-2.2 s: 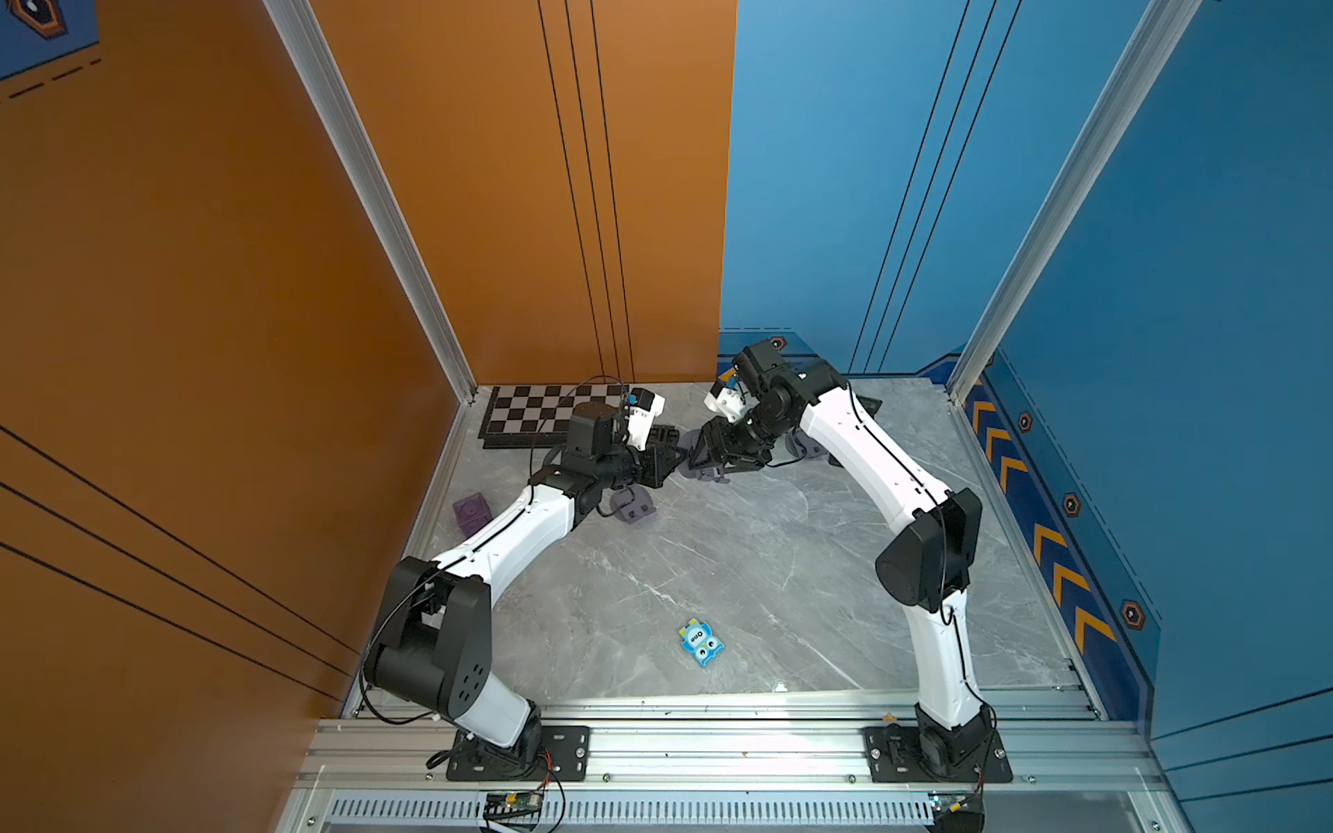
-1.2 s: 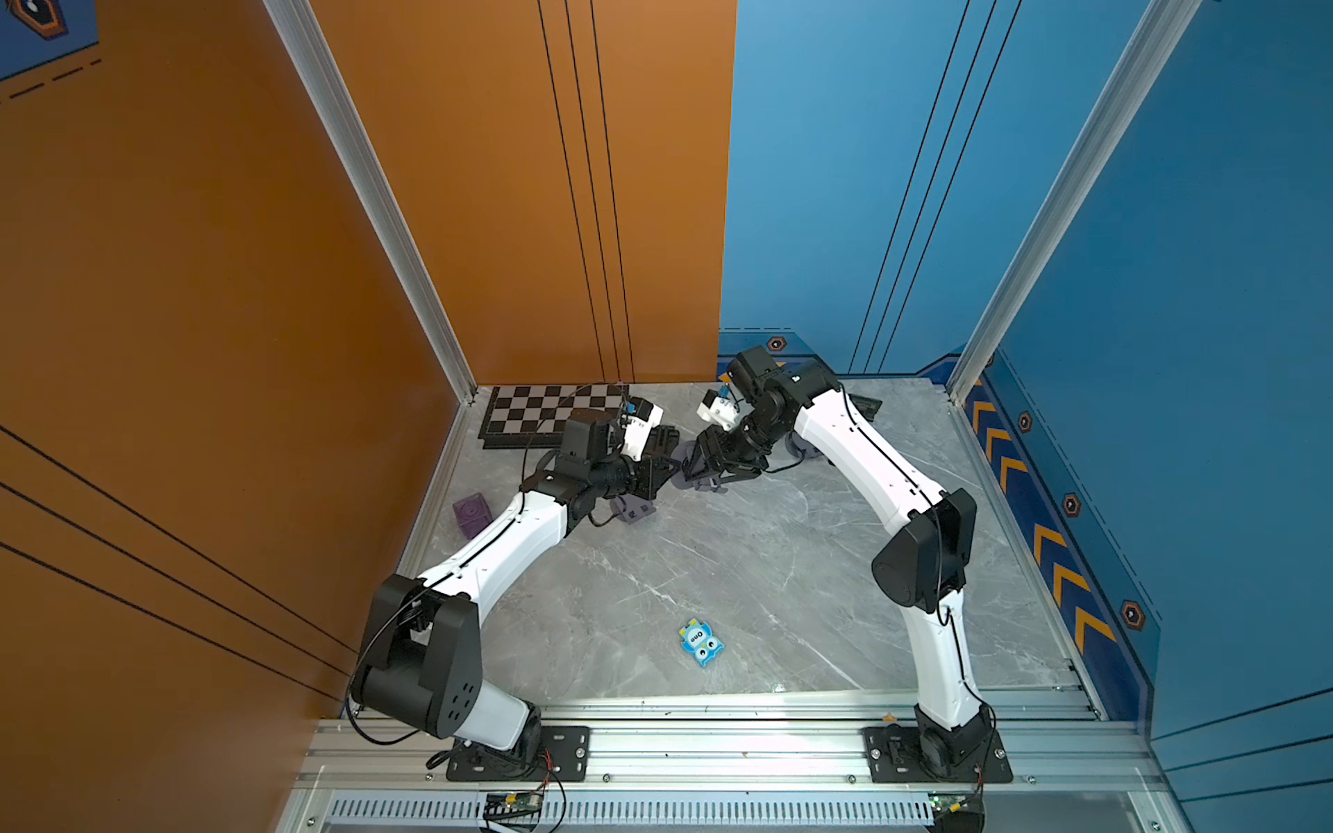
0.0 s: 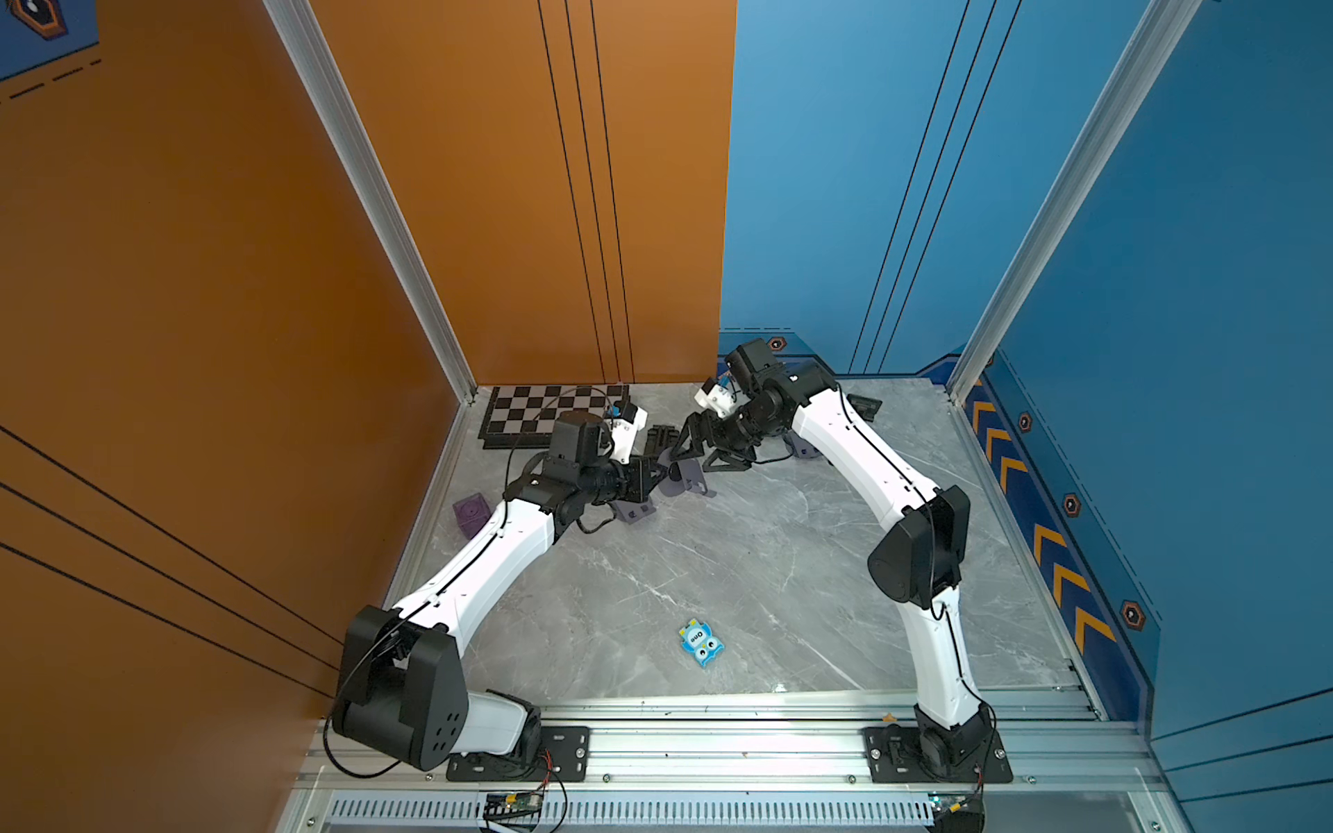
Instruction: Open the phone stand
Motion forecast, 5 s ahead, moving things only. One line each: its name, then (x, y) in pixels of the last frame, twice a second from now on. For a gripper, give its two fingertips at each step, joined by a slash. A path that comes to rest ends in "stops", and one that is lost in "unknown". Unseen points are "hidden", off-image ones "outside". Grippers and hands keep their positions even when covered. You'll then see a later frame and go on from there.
purple round-base phone stand: (683, 477) (682, 477) (686, 468) (696, 450) (698, 450) (690, 446) (672, 448) (662, 448) (660, 446) (657, 444) (679, 448)
robot's left gripper: (666, 472)/(666, 472) (664, 473)/(665, 473) (665, 467)/(666, 467) (675, 448)/(676, 448) (678, 449)/(678, 448) (670, 446)/(671, 445) (652, 452)/(653, 452) (647, 451)/(648, 450) (645, 447)/(646, 446) (645, 445)/(646, 444) (634, 444)/(669, 429)
robot's right gripper: (672, 458)/(703, 469) (670, 456)/(692, 466) (675, 449)/(699, 457) (697, 429)/(726, 431) (699, 431)/(728, 431) (694, 426)/(722, 429) (681, 426)/(719, 433) (666, 447)/(708, 457) (663, 439)/(687, 444) (664, 437)/(689, 441) (673, 440)/(699, 443)

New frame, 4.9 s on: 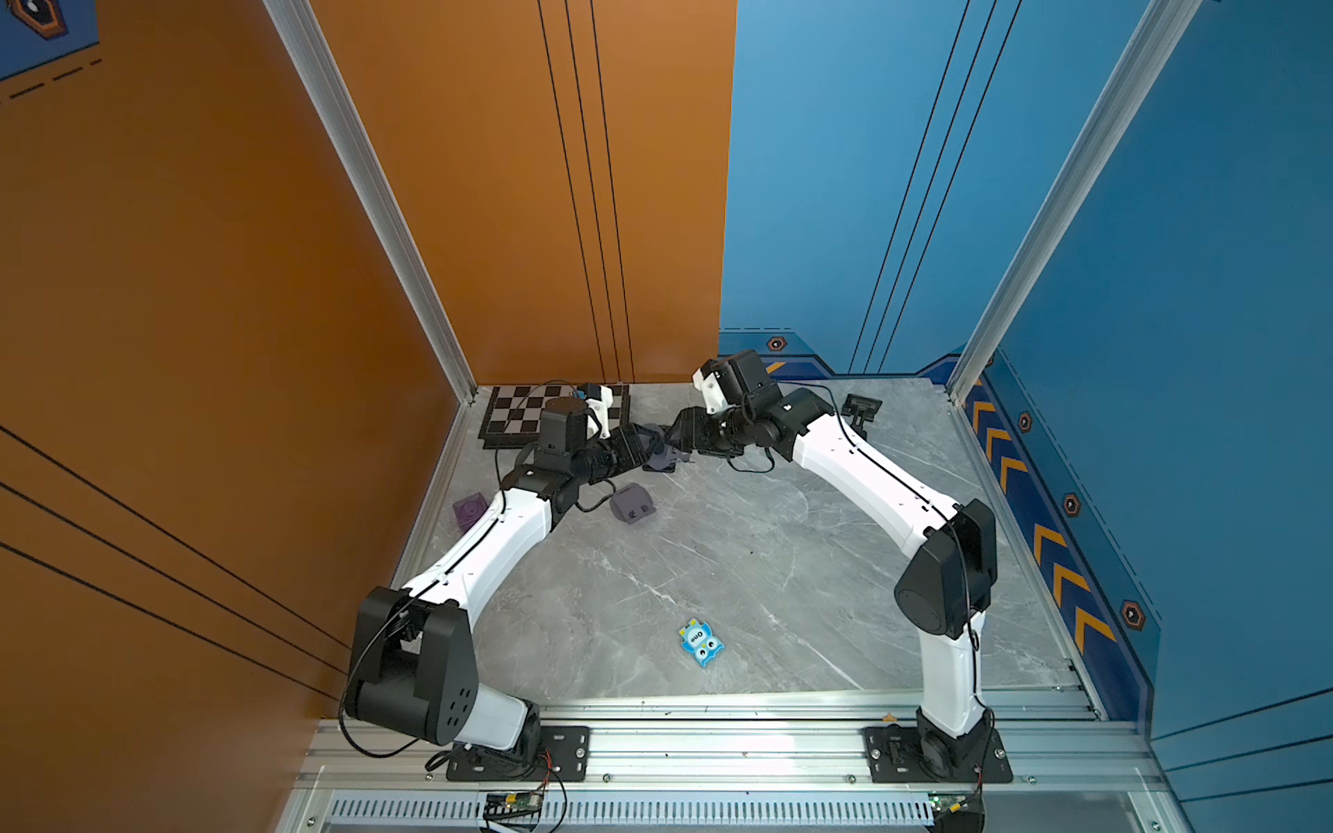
purple round-base phone stand: (658, 446) (735, 456) (805, 464) (864, 468) (903, 467) (908, 461) stops
robot's left gripper: (639, 445)/(660, 436) (633, 444)/(669, 428) (640, 451)/(676, 436) (645, 460)/(682, 446) (650, 464)/(687, 450) (655, 461)/(691, 447) (657, 458)/(693, 443) (659, 460)/(695, 445) (658, 458)/(695, 443) (653, 462)/(690, 448) (651, 470)/(689, 457)
robot's right gripper: (667, 439)/(693, 443) (725, 453)/(751, 459) (814, 462)/(843, 471) (876, 460)/(907, 470) (899, 460)/(930, 468) (905, 450)/(935, 458) (900, 445)/(928, 452) (897, 443)/(939, 455) (899, 441)/(949, 456) (880, 412)/(934, 425) (780, 420)/(831, 421)

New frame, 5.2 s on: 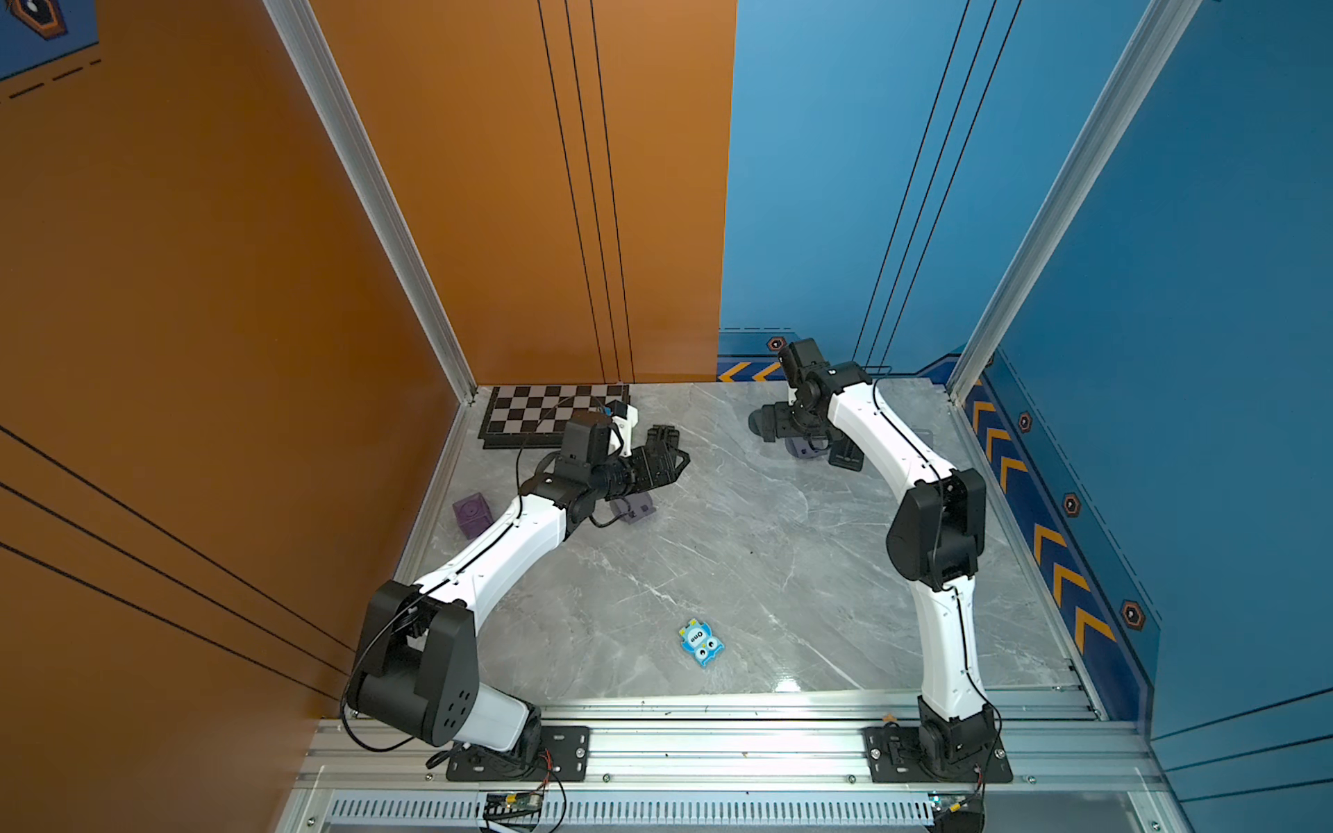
purple round-base phone stand: (806, 444) (806, 444) (806, 444) (806, 444) (804, 444) (769, 445) (714, 453) (694, 461) (685, 469) stops
robot's right gripper: (770, 434)/(819, 433) (774, 438)/(819, 434) (788, 448)/(832, 447) (793, 451)/(819, 452) (789, 454)/(816, 454) (757, 458)/(784, 456) (707, 468)/(736, 464) (687, 478)/(717, 472) (679, 486)/(709, 479) (678, 476)/(706, 471) (687, 470)/(714, 466)

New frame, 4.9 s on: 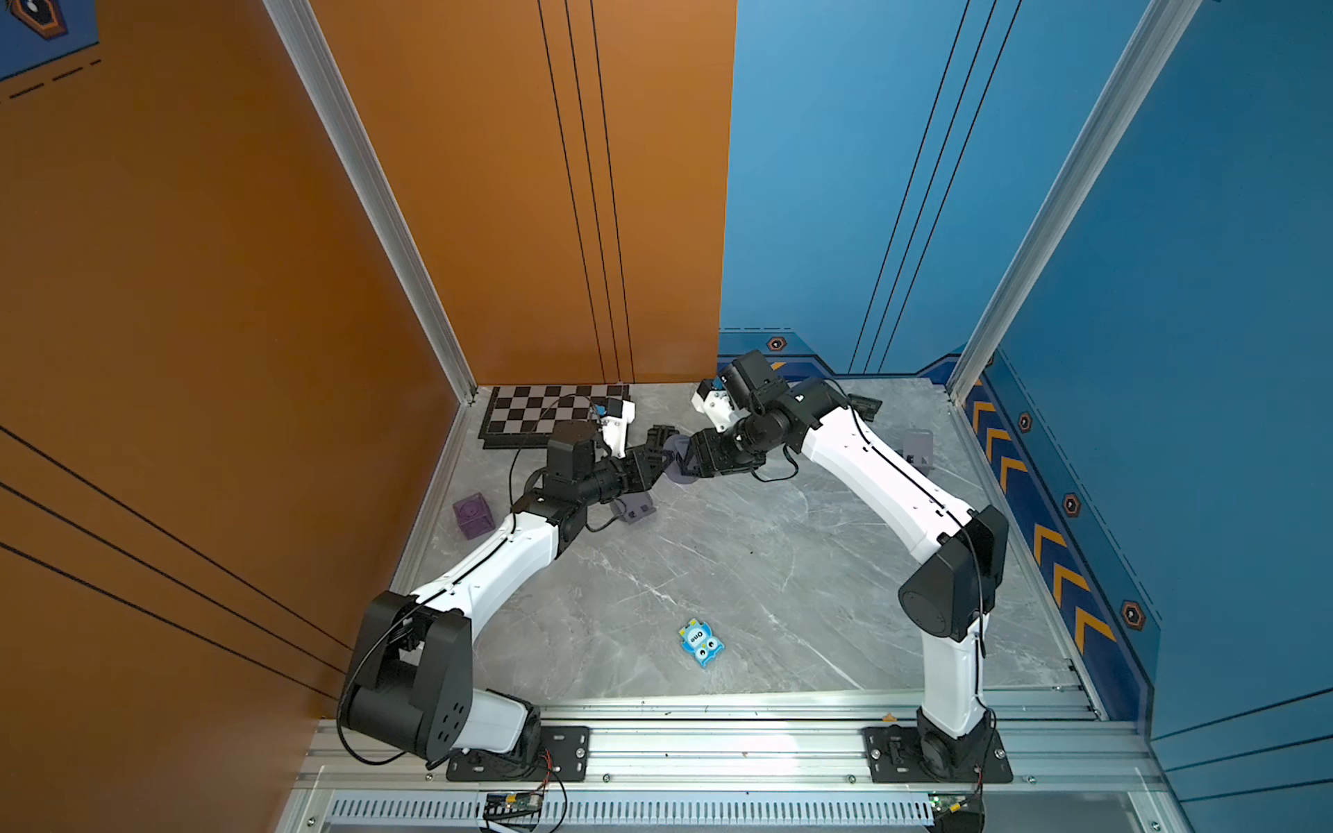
robot's right gripper: (685, 469)/(713, 466) (688, 474)/(715, 470) (682, 473)/(710, 470) (676, 459)/(715, 459) (670, 460)/(708, 460) (660, 472)/(697, 468) (669, 468)/(695, 463) (668, 466)/(695, 461) (671, 457)/(699, 449) (674, 448)/(704, 440) (678, 445)/(709, 436)

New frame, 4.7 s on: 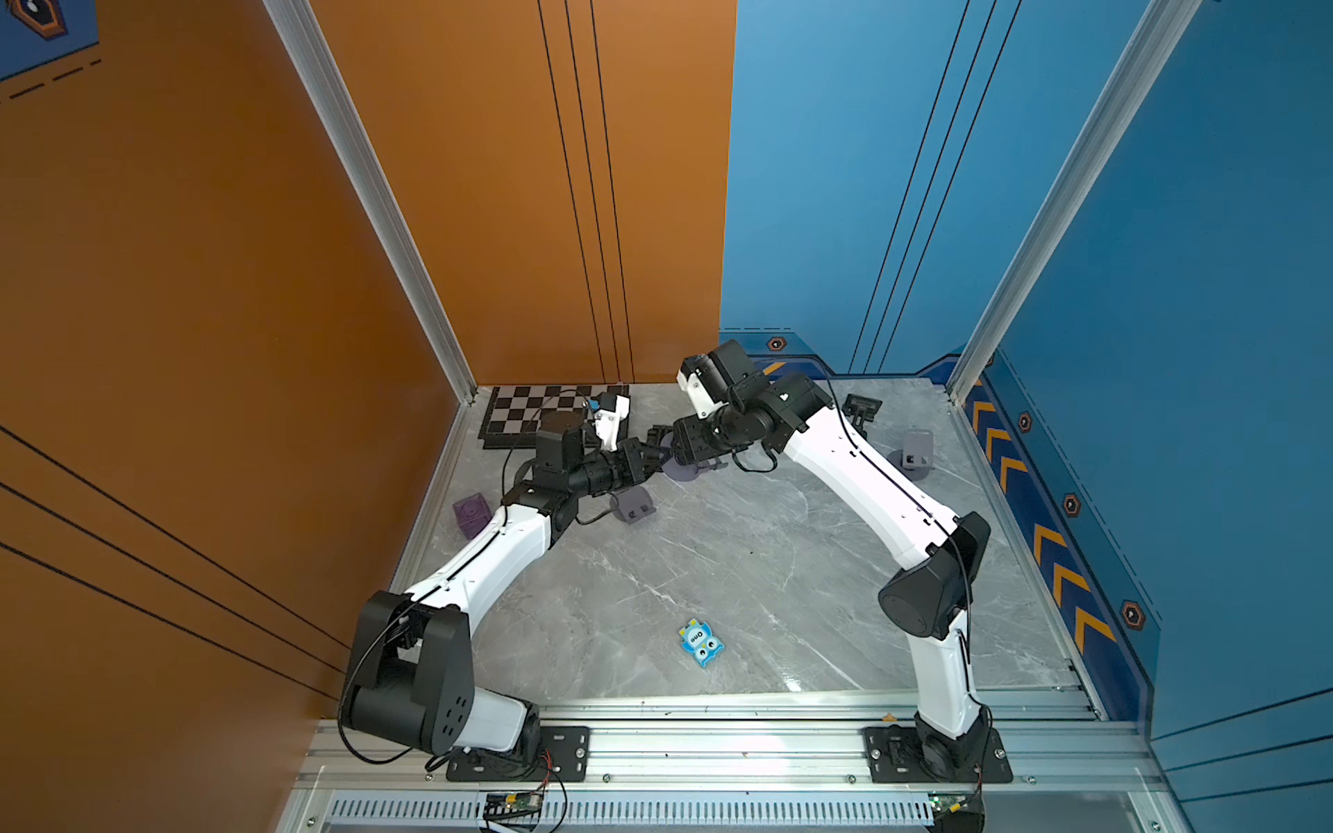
purple round-base phone stand: (687, 460) (687, 460) (684, 470) (676, 479) (668, 488) (664, 493) (663, 484) (665, 478) (670, 482) (684, 474) (728, 432)
robot's left gripper: (666, 454)/(667, 454) (668, 453)/(669, 453) (666, 466)/(666, 466) (656, 474)/(657, 473) (649, 477)/(650, 476) (646, 476)/(646, 475) (645, 467)/(645, 466) (649, 454)/(649, 454) (653, 470)/(653, 469) (657, 462)/(657, 461) (617, 459)/(617, 457)
robot's right gripper: (675, 447)/(705, 438) (677, 443)/(708, 434) (672, 456)/(703, 444) (663, 464)/(693, 451) (655, 474)/(685, 461) (652, 477)/(682, 464) (657, 464)/(687, 453) (664, 450)/(694, 441) (663, 472)/(694, 461) (678, 461)/(709, 450) (719, 407)/(751, 402)

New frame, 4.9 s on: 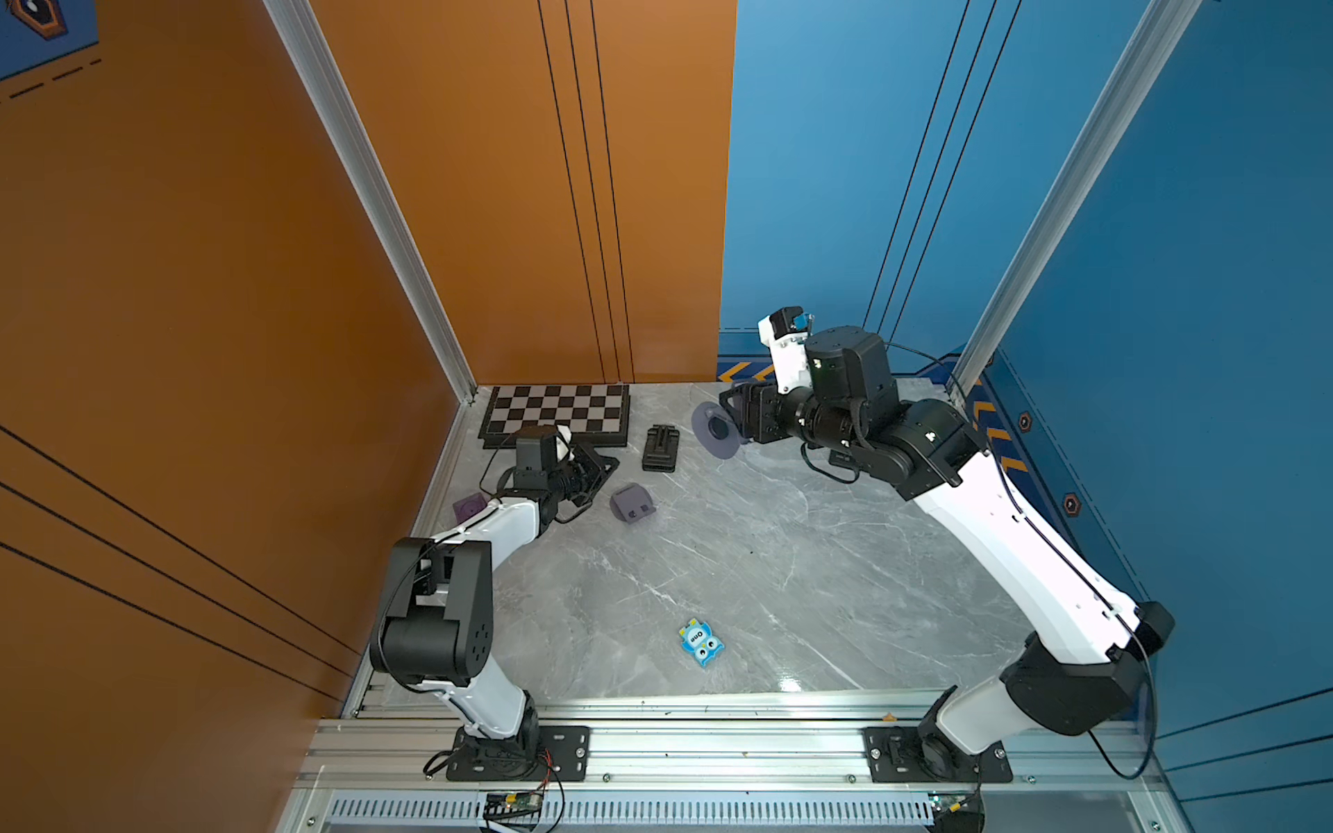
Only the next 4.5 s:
purple round-base phone stand: (721, 429) (759, 445) (811, 469) (835, 481) (849, 489) (858, 494) stops
robot's left gripper: (616, 462)/(617, 461) (613, 465)/(632, 443) (629, 482)/(663, 461) (644, 489)/(683, 474) (645, 485)/(685, 472) (647, 487)/(687, 473) (648, 489)/(688, 475) (650, 490)/(690, 477) (650, 490)/(690, 476) (652, 467)/(692, 453)
robot's right gripper: (722, 400)/(755, 394) (753, 417)/(785, 416) (805, 443)/(837, 443) (834, 460)/(865, 460) (846, 465)/(877, 463) (848, 471)/(878, 469) (850, 473)/(881, 471) (845, 478)/(895, 476) (845, 441)/(898, 442) (782, 411)/(832, 409)

